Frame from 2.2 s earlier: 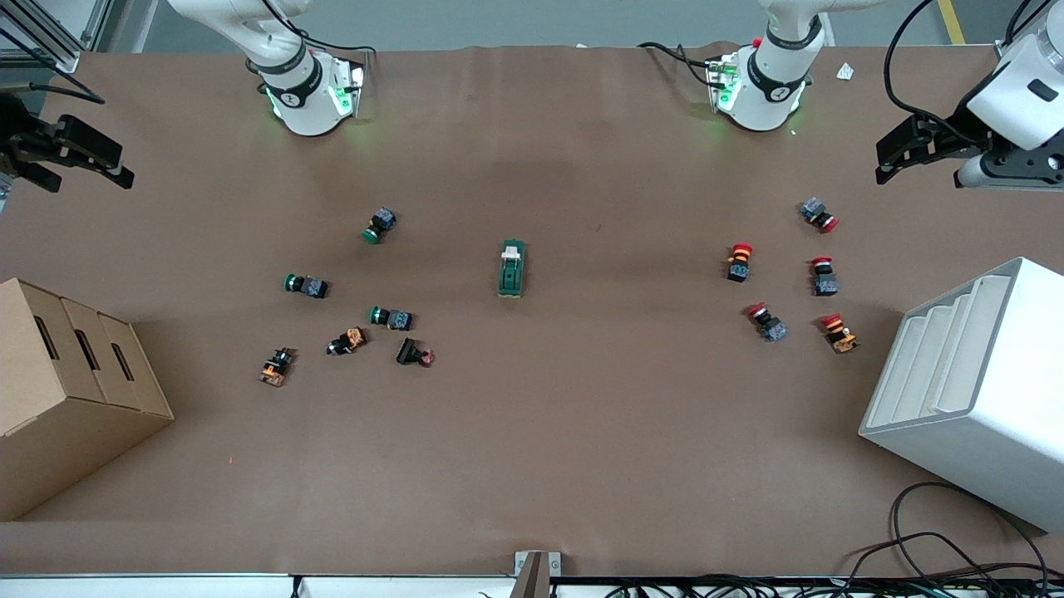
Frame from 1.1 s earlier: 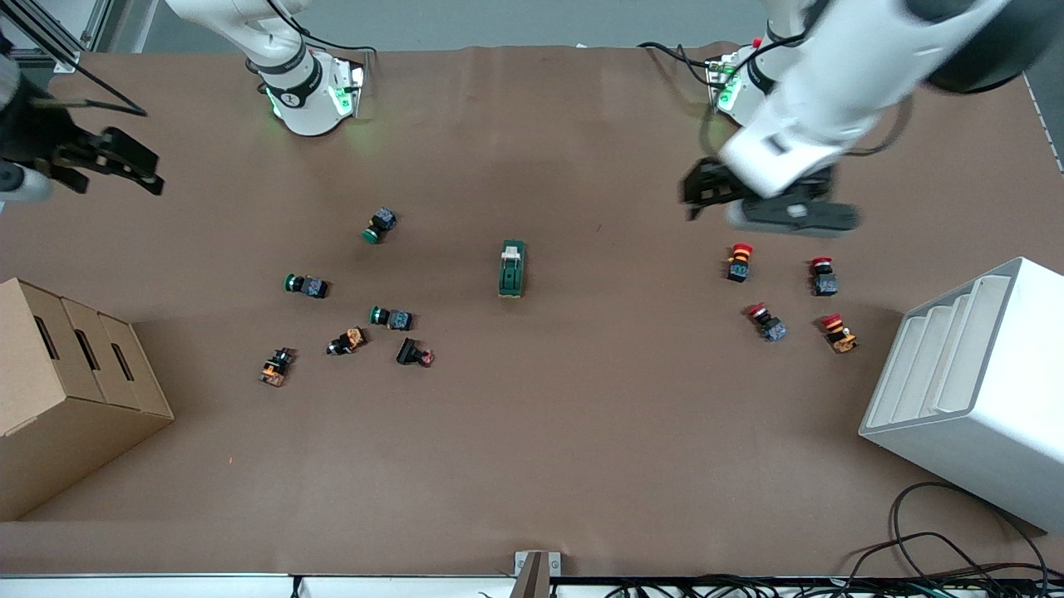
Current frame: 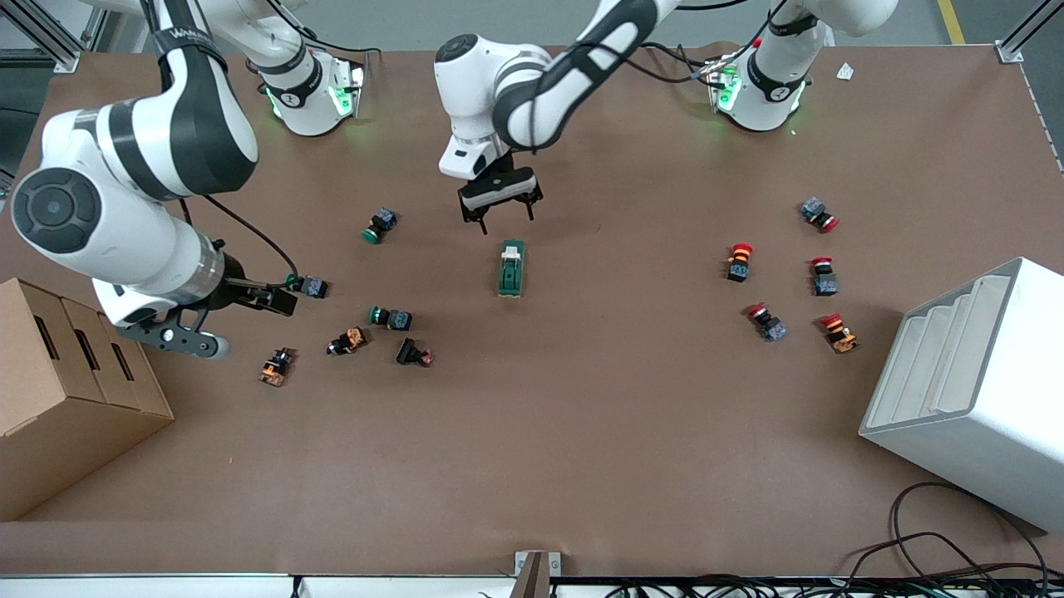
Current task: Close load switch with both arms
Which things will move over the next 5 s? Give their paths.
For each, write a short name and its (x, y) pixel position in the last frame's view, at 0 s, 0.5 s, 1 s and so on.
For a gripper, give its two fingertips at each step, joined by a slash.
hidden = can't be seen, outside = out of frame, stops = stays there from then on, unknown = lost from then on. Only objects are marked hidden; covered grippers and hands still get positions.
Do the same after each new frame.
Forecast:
robot's left gripper: (486, 232)/(528, 218) (486, 239)/(526, 232) (496, 245)/(537, 243) (498, 247)/(538, 248) stops
robot's right gripper: (231, 296)/(286, 309) (297, 284)/(344, 309) (374, 275)/(411, 307) (448, 268)/(476, 300) (495, 248)/(521, 278) (511, 242)/(534, 272) (514, 239)/(536, 270) (515, 244)/(537, 274) (516, 245)/(538, 276) (516, 246)/(538, 278) (512, 267)/(532, 300)

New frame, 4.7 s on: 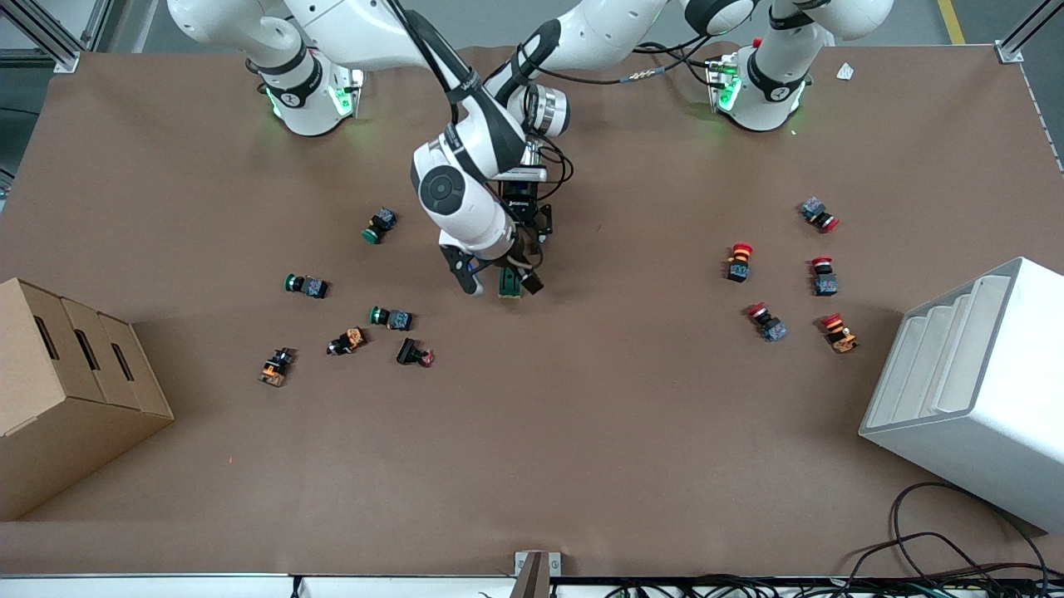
white lever of green load switch: (510, 262) (509, 271) (509, 282) stops
robot's left gripper: (496, 252)/(535, 254) (496, 252)/(535, 254) (496, 252)/(535, 254) (496, 252)/(535, 254) (496, 252)/(535, 254) (496, 252)/(535, 254) (495, 250)/(535, 251) (481, 230)/(524, 222) (489, 245)/(536, 229) (573, 265)/(631, 247) (702, 266)/(770, 250)
robot's right gripper: (516, 253)/(538, 285) (512, 268)/(532, 301) (512, 282)/(531, 315) (513, 284)/(533, 317) (511, 298)/(530, 332) (499, 319)/(518, 354) (432, 353)/(461, 384) (253, 341)/(302, 352) (115, 297)/(175, 298) (75, 259)/(140, 260) (53, 241)/(121, 241)

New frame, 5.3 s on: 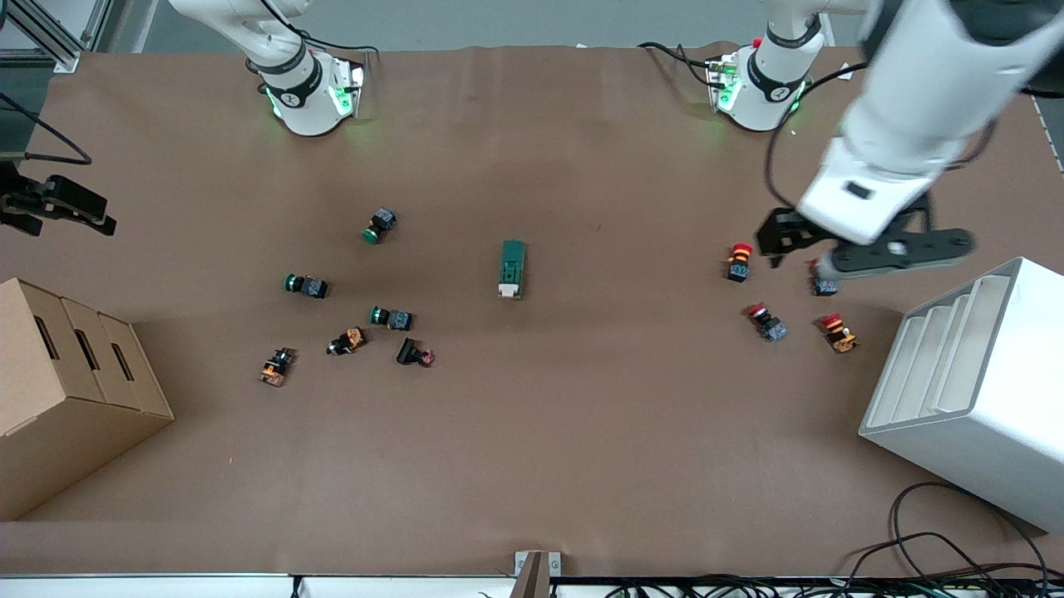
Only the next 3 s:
robot's left gripper: (774, 262)/(846, 252) (857, 231)/(932, 228) (892, 189)/(967, 193) (882, 174)/(956, 178) (871, 180)/(943, 185) (881, 183)/(954, 187) (882, 184)/(954, 188)
robot's right gripper: (42, 230)/(111, 229) (38, 225)/(108, 224) (32, 219)/(103, 218) (20, 217)/(93, 215) (18, 216)/(91, 215) (28, 207)/(100, 204) (56, 198)/(124, 191)

